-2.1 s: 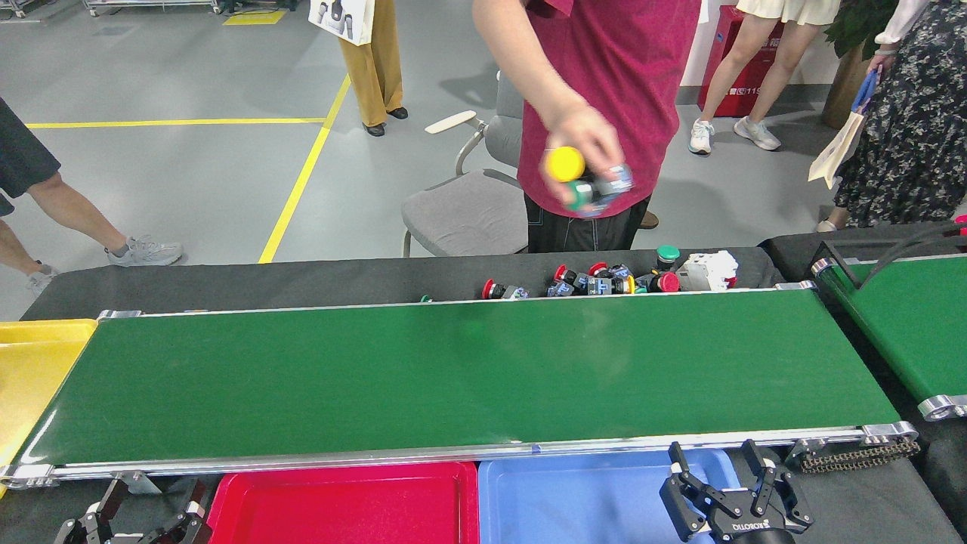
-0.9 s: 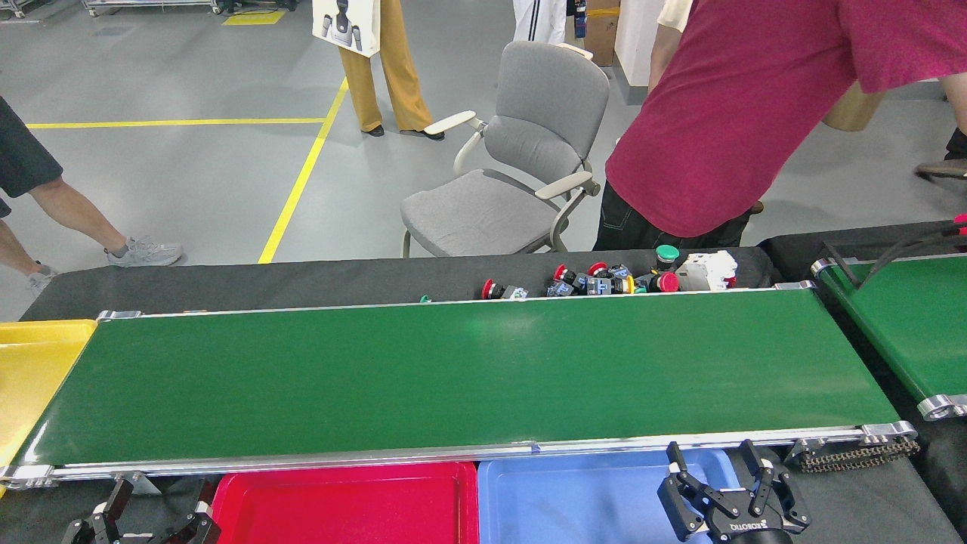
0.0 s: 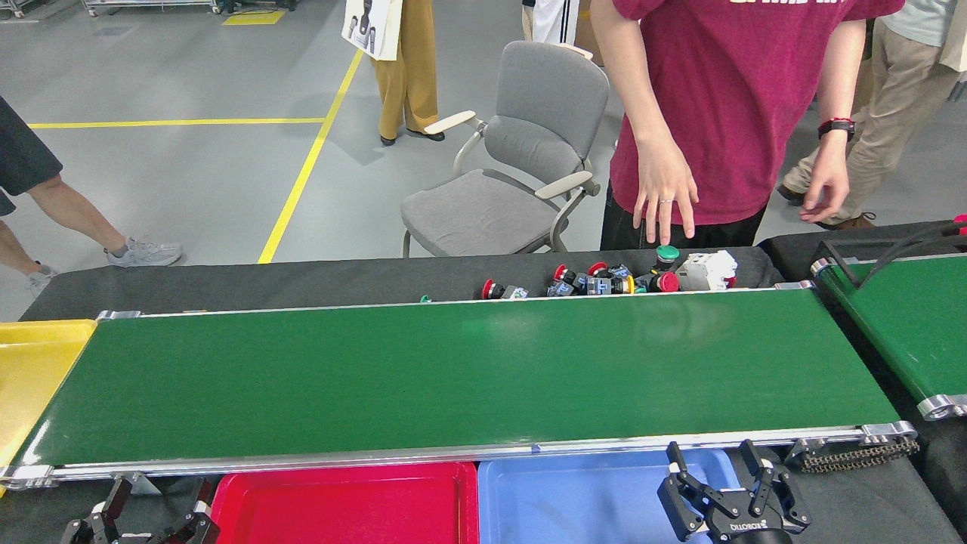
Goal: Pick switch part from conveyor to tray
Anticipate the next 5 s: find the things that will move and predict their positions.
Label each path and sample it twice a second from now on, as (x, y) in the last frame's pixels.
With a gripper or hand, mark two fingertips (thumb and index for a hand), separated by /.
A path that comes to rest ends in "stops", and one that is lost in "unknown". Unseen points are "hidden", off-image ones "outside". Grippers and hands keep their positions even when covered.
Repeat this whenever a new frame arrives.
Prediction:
yellow push-button switch: hidden hidden hidden (962, 310) (944, 319) (914, 324) (871, 336) (826, 351) (795, 352) (766, 354) (737, 354)
green push-button switch: hidden hidden hidden hidden (953, 295) (927, 299) (886, 307) (841, 316) (806, 317) (779, 319) (752, 321)
green push-button switch: hidden hidden hidden hidden hidden hidden (944, 325) (904, 335) (847, 350) (816, 353) (788, 354)
red push-button switch: (657, 283) (657, 283) (657, 283) (655, 281) (655, 276) (642, 243) (618, 233) (699, 229) (920, 193) hidden (957, 263)
white circuit breaker: (713, 270) (716, 272) hidden hidden hidden hidden hidden (958, 302) (937, 311) (904, 314) (858, 323)
green push-button switch: (666, 260) (663, 263) hidden hidden hidden hidden hidden hidden (934, 172) hidden (932, 268)
hand on the left: (636, 227)/(651, 242) (618, 269)/(641, 286) (623, 273)/(642, 289) (623, 264)/(640, 289) (623, 262)/(640, 284) (607, 247)/(626, 263) (587, 245)/(604, 258) (671, 230)/(695, 251) (907, 154)/(940, 196) outside (653, 228)/(663, 245)
hand on the right: (807, 207)/(805, 218) (701, 249)/(722, 277) outside outside (755, 190)/(754, 210) (694, 222)/(685, 243) (649, 245)/(638, 265) (710, 230)/(712, 252) (916, 157)/(947, 190) outside (889, 160)/(891, 187)
robot's right gripper: (740, 445)/(673, 447) (740, 445)/(673, 447) (739, 445)/(672, 447) (738, 445)/(671, 448) (738, 445)/(671, 448) (738, 445)/(671, 448) (738, 445)/(671, 448) (738, 445)/(671, 448) (738, 445)/(671, 448) (738, 443)/(671, 446) (757, 392)/(691, 386)

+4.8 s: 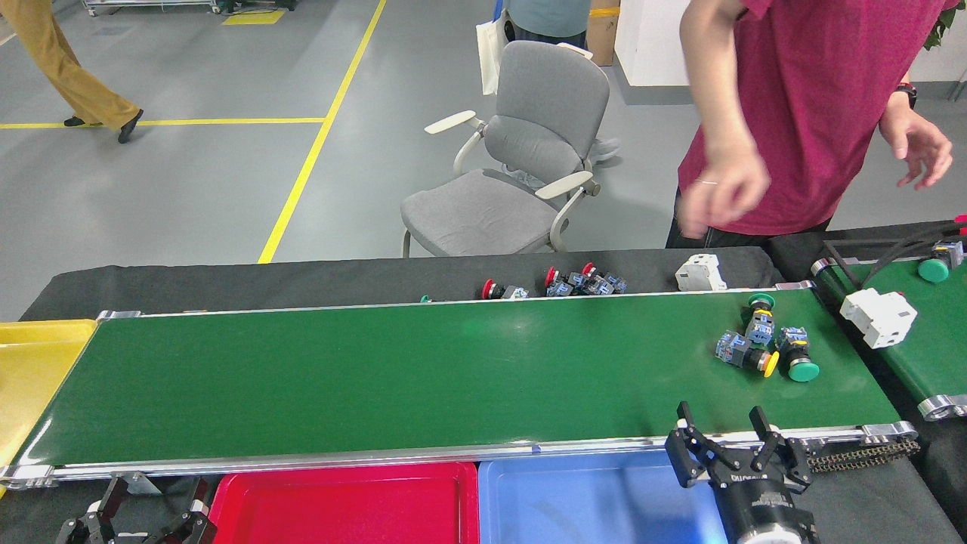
yellow push-button switch: (746, 354) (722, 355) (695, 355) (666, 337) (565, 343) (422, 497) hidden hidden hidden hidden hidden
green push-button switch: (760, 320) (737, 322) (711, 323) (683, 322) (655, 325) (623, 325) (596, 326) (566, 328) (536, 329) (506, 329) (477, 331)
green push-button switch: (796, 354) (775, 355) (749, 355) (720, 352) (688, 357) (655, 358) (626, 360) (595, 361) (564, 363) (532, 363) (502, 363)
red push-button switch: (958, 257) (954, 273) (938, 284) (912, 294) (901, 307) (856, 325) (822, 329) (793, 329) (762, 329) (731, 331) (701, 331)
red push-button switch: (565, 278) (571, 280) (588, 282) (625, 281) (646, 281) (684, 216) (949, 305) (945, 373) (903, 417) (895, 425) (894, 426)
white circuit breaker: (878, 317) (826, 333) (782, 344) (748, 345) (721, 345) (688, 346) (659, 348) (628, 348) (597, 349) (565, 349) (534, 350)
red push-button switch: (604, 278) (610, 280) (620, 282) (643, 280) (654, 278) (701, 222) (960, 313) (936, 310) (905, 313) (833, 335) (799, 338)
yellow push-button switch: (601, 287) (607, 287) (617, 287) (635, 286) (635, 284) (634, 284) (612, 286) (594, 277) stops
green push-button switch: (940, 266) (919, 273) (901, 283) (885, 297) (865, 310) (814, 319) (789, 323) (761, 323) (731, 323) (702, 325) (674, 325)
green push-button switch: hidden hidden hidden (956, 293) (933, 295) (900, 301) (869, 304) (817, 334) (786, 334) (757, 334) (727, 334)
red push-button switch: (561, 290) (567, 290) (583, 289) (617, 285) (640, 281) (694, 224) hidden (911, 274) (889, 278) (882, 290) (828, 308)
hand on the left: (680, 216)/(694, 234) (609, 247)/(612, 263) (574, 267)/(569, 285) (600, 267)/(597, 291) (612, 266)/(609, 283) (665, 218)/(682, 246) (943, 271)/(955, 301) (622, 177)/(632, 209) (518, 206)/(534, 215) (480, 207)/(502, 226) (562, 255)/(566, 274)
hand on the right: (901, 156)/(902, 184) (869, 166)/(873, 192) (860, 177)/(862, 201) (881, 189)/(881, 213) (897, 192)/(897, 216) (904, 184)/(902, 209) outside (891, 182)/(888, 203) (718, 201)/(714, 220) (599, 236)/(601, 248) outside
robot's left gripper: (124, 481)/(199, 480) (125, 481)/(200, 480) (126, 480)/(201, 480) (126, 480)/(201, 480) (126, 480)/(201, 480) (138, 477)/(212, 478) (140, 476)/(214, 478) (140, 477)/(214, 479) (167, 465)/(239, 471) (322, 371)/(386, 400) (417, 338)/(473, 363)
robot's right gripper: (749, 415)/(682, 412) (755, 371)/(693, 363) (712, 355)/(670, 351) (670, 340)/(663, 340) (559, 343)/(552, 347) (447, 474)/(403, 531) (483, 409)/(432, 454) (687, 399)/(625, 410) (751, 436)/(683, 442) (746, 433)/(679, 436) (724, 383)/(660, 382)

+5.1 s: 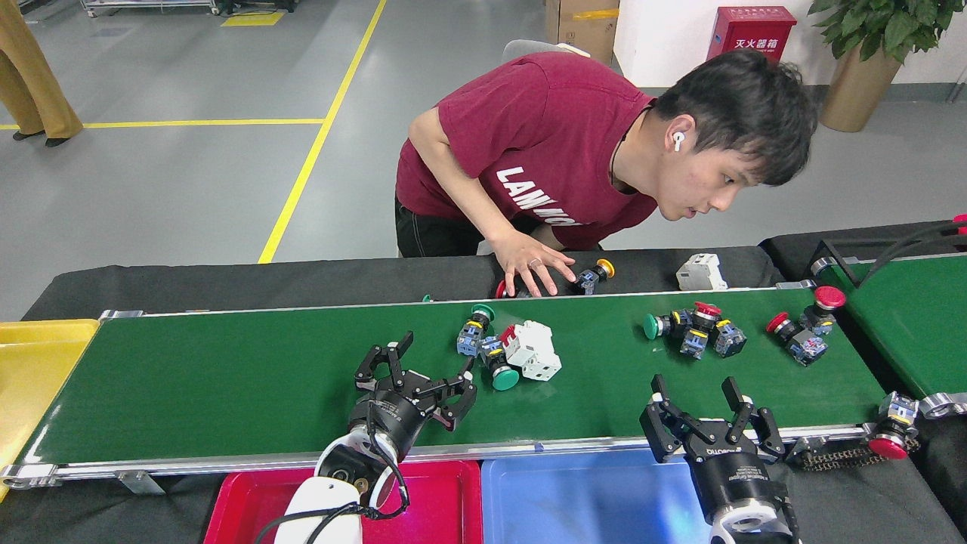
green push-button switch: (474, 331) (446, 331) (417, 332) (410, 347) (414, 401) (396, 467) (387, 512) (365, 530) (357, 532) stops
green push-button switch: (499, 363) (471, 361) (459, 347) (451, 357) (447, 437) (434, 539) hidden hidden hidden hidden hidden
red push-button switch: (698, 331) (668, 332) (639, 331) (603, 328) (568, 332) (498, 412) (451, 481) (394, 507) (382, 509) stops
red push-button switch: (894, 426) (894, 426) (894, 426) (868, 408) (786, 357) (760, 362) (733, 364) (704, 365) (665, 364) (632, 365) (602, 366)
white circuit breaker: (530, 351) (501, 351) (492, 347) (480, 346) (473, 346) (461, 350) (431, 351) (404, 353) (364, 356) (332, 359) (305, 357)
white circuit breaker: (701, 274) (701, 274) (701, 274) (702, 274) (706, 274) (751, 279) (907, 286) (954, 297) (918, 298) (880, 300) (844, 309)
red push-button switch: (796, 338) (767, 341) (739, 343) (716, 343) (689, 345) (657, 348) (629, 350) (601, 351) (562, 352) (530, 352) (502, 353)
green push-button switch: (426, 301) (429, 301) (429, 301) (430, 301) (432, 301) (432, 301) (432, 301) (432, 299) (591, 247) (700, 335) (689, 353)
yellow push-button switch: (592, 277) (592, 277) (592, 277) (602, 272) (661, 255) (848, 228) (912, 301) (907, 327) (827, 333) (787, 334) (757, 335)
green push-button switch: (671, 325) (642, 326) (614, 328) (581, 328) (554, 329) (526, 330) (498, 332) (471, 334) (432, 335) (400, 337) (372, 338)
green push-button switch: (724, 334) (694, 334) (670, 330) (643, 331) (618, 333) (585, 336) (556, 337) (528, 338) (489, 340) (459, 341) (429, 342)
red push-button switch: (822, 310) (774, 314) (742, 316) (719, 318) (693, 319) (663, 321) (635, 323) (607, 323) (569, 323) (538, 325) (508, 325)
red push-button switch: (515, 292) (518, 290) (519, 289) (549, 286) (614, 273) (795, 250) (856, 293) (848, 318) (808, 322) (778, 322) (749, 323)
hand on the left: (573, 261)/(574, 280) (574, 264)/(573, 285) (574, 266)/(566, 286) (593, 260)/(594, 281) (651, 243)/(665, 265) (785, 193)/(800, 227) (624, 202)/(624, 235) (491, 264)/(458, 282) (592, 230)/(600, 240) (649, 249)/(662, 275) (524, 250)/(512, 258)
hand on the right: outside outside (639, 181)/(638, 196) (776, 292)/(798, 304) (753, 325)/(783, 342) (725, 268)/(735, 283) (899, 257)/(908, 278) (910, 235)/(958, 224) (717, 189)/(747, 174) (709, 176)/(728, 177) (611, 234)/(616, 243)
robot's left gripper: (415, 336)/(470, 360) (404, 336)/(459, 356) (398, 325)/(449, 343) (410, 334)/(414, 335) (431, 421)/(435, 425) (349, 436)/(395, 488) (291, 476)/(342, 520) (163, 474)/(235, 476) (272, 384)/(333, 399) (289, 368)/(345, 380) (281, 357)/(337, 363)
robot's right gripper: (722, 382)/(658, 380) (680, 355)/(620, 353) (665, 341)/(611, 336) (596, 337)/(589, 338) (573, 312)/(568, 313) (485, 418)/(481, 420) (466, 465)/(415, 516) (490, 431)/(435, 471) (687, 381)/(625, 389) (731, 426)/(667, 431) (650, 376)/(588, 381)

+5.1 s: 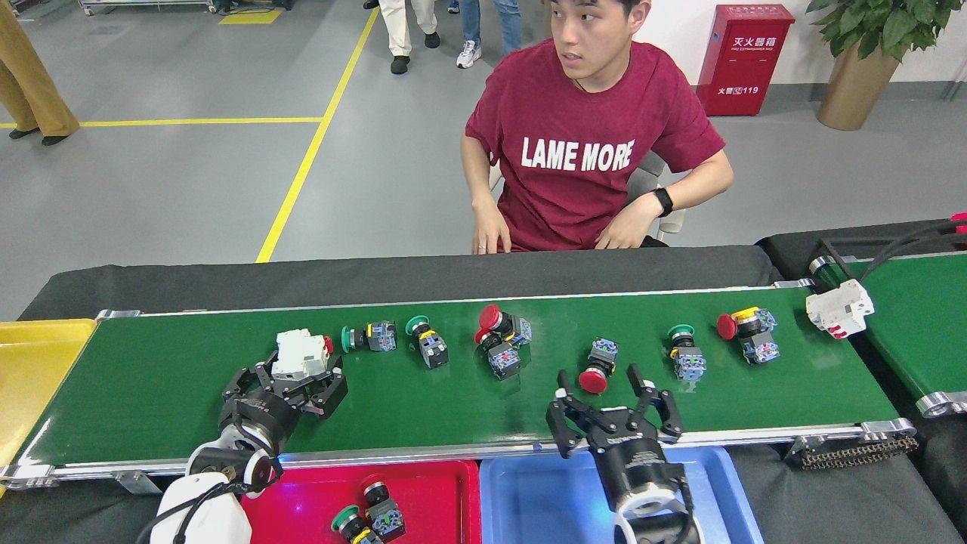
red push-button switch: (598, 366) (574, 367) (561, 367) (532, 393) (491, 454) (437, 502) (423, 515) stops
white circuit breaker: (302, 357) (289, 352) (272, 382) (245, 394) (240, 392) (241, 393) (378, 425) (508, 483) (549, 526) stops
white circuit breaker: (840, 310) (823, 324) (810, 332) (780, 332) (750, 332) (721, 334) (691, 334) (661, 334) (631, 335) (605, 335) (582, 334)
red push-button switch: (499, 354) (474, 354) (455, 355) (424, 356) (391, 356) (360, 358) (329, 359) (296, 364) (265, 366) (238, 364) (213, 361)
green push-button switch: (686, 354) (661, 355) (644, 358) (612, 360) (580, 361) (548, 361) (516, 362) (485, 363) (453, 365) (425, 366) (398, 365)
yellow push-button switch: (754, 335) (732, 338) (715, 344) (683, 345) (651, 345) (620, 346) (589, 346) (557, 347) (526, 348) (497, 349) (470, 349)
green push-button switch: (369, 338) (350, 338) (340, 337) (310, 339) (277, 340) (247, 341) (214, 343) (182, 346) (151, 348) (126, 346) (104, 344)
green push-button switch: (426, 342) (403, 342) (385, 340) (355, 340) (323, 341) (292, 343) (261, 345) (228, 349) (198, 351) (172, 349) (149, 346)
red push-button switch: (505, 325) (482, 326) (464, 328) (433, 328) (401, 329) (371, 329) (339, 332) (306, 335) (276, 335) (250, 335) (225, 334)
red push-button switch: (746, 323) (726, 326) (710, 331) (680, 332) (649, 332) (618, 334) (588, 334) (558, 335) (529, 336) (502, 337) (475, 337)
hand on the left: (508, 249)/(493, 255) (541, 248)/(530, 255) outside outside outside outside outside outside outside outside outside
robot's left gripper: (282, 356)/(338, 362) (295, 344)/(296, 344) (282, 376)/(285, 377) (257, 389)/(259, 390) (250, 386)/(252, 387) (250, 384)/(253, 385) (373, 414)/(376, 416) (528, 486)/(560, 526) (475, 450)/(532, 497) (138, 477)/(212, 477) (155, 391)/(222, 388)
robot's right gripper: (634, 371)/(572, 377) (613, 369)/(552, 369) (579, 357)/(547, 358) (549, 356)/(544, 356) (495, 432)/(488, 436) (482, 455)/(428, 498) (618, 375)/(558, 388) (741, 442)/(676, 441) (747, 452)/(680, 451) (702, 401)/(637, 403) (622, 351)/(561, 352)

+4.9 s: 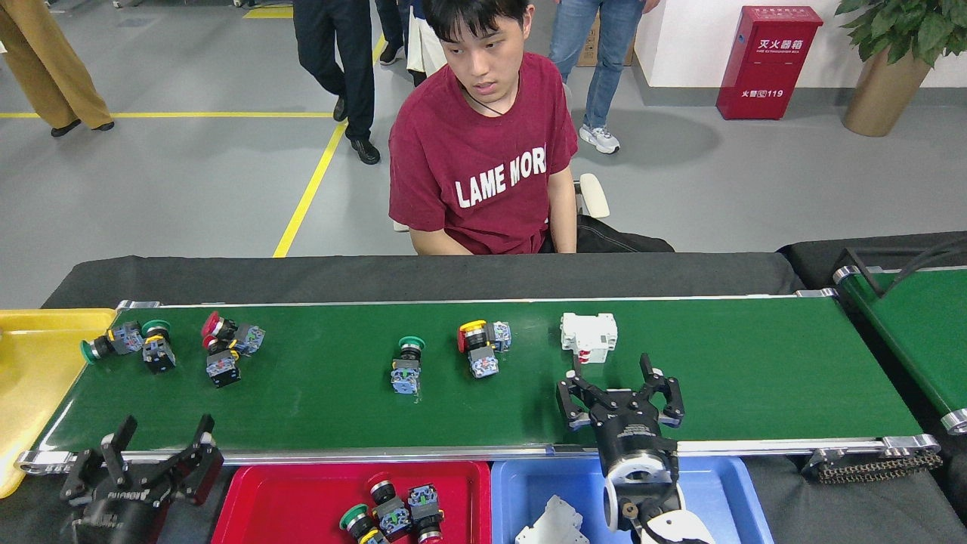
white circuit breaker: (588, 335) (569, 330) (541, 320) (553, 303) (647, 410) (730, 462) (702, 509) stops
red push-button switch: (221, 361) (195, 360) (160, 358) (139, 363) (273, 464) (332, 527) stops
green push-button switch: (406, 366) (379, 364) (340, 366) (312, 367) (276, 370) (245, 373) (214, 373) (180, 375) (152, 375) (162, 401) (244, 484)
yellow push-button switch: (479, 349) (450, 349) (410, 349) (381, 349) (347, 352) (318, 355) (285, 355) (252, 357) (222, 358) (205, 367) (227, 386)
green push-button switch: (112, 343) (84, 346) (11, 388) (0, 402) hidden hidden hidden hidden hidden hidden hidden
green push-button switch: (157, 346) (131, 345) (95, 348) (50, 371) (12, 387) stops
red push-button switch: (233, 334) (207, 333) (171, 334) (142, 326) (105, 329) (67, 345) (48, 363) stops
red push-button switch: (483, 337) (456, 337) (419, 338) (392, 339) (358, 342) (332, 343) (300, 345) (268, 346) (240, 348) (212, 348) (197, 343)
robot's left gripper: (134, 416)/(206, 415) (172, 378)/(234, 374) (137, 365)/(191, 355) (140, 357)/(142, 356) (248, 444)/(294, 480) (213, 464)/(277, 484) (120, 456)/(192, 460) (118, 382)/(183, 382) (139, 376)/(181, 373) (161, 369)/(162, 369) (257, 483)/(295, 518)
robot's right gripper: (638, 357)/(576, 359) (615, 330)/(560, 331) (551, 332)/(547, 333) (566, 316)/(562, 317) (653, 417)/(649, 420) (744, 478)/(739, 482) (757, 496)/(714, 526) (745, 356)/(698, 381) (774, 377)/(711, 379) (765, 402)/(697, 406) (767, 428)/(699, 441)

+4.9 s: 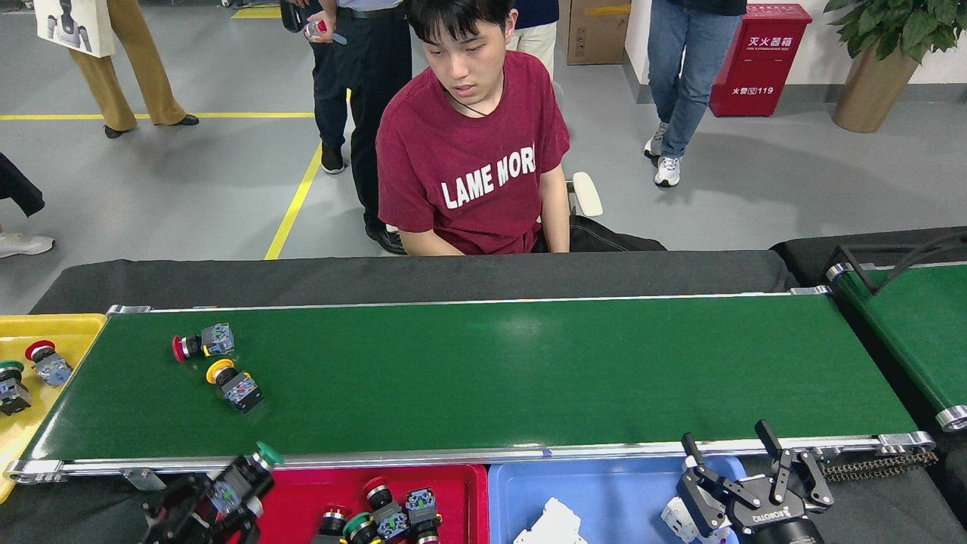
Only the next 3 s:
green push-button switch: (242, 481) (250, 499) (257, 512) stops
yellow push-button switch: (234, 385) (201, 386) (168, 387) (133, 388) (91, 387) (119, 377) (244, 457)
red push-button switch: (204, 343) (173, 344) (143, 345) (113, 347) (80, 352) (67, 353) (65, 350)
robot's left gripper: (248, 458)/(263, 468) (257, 479)/(310, 522) (144, 462)/(217, 464) (99, 396)/(169, 388) (60, 402)/(123, 391) (88, 386)/(94, 384) (243, 459)/(270, 478)
robot's right gripper: (755, 424)/(688, 435) (791, 438)/(720, 438) (784, 424)/(712, 425) (762, 426)/(695, 429) (754, 428)/(687, 432) (743, 427)/(678, 433) (743, 429)/(678, 435)

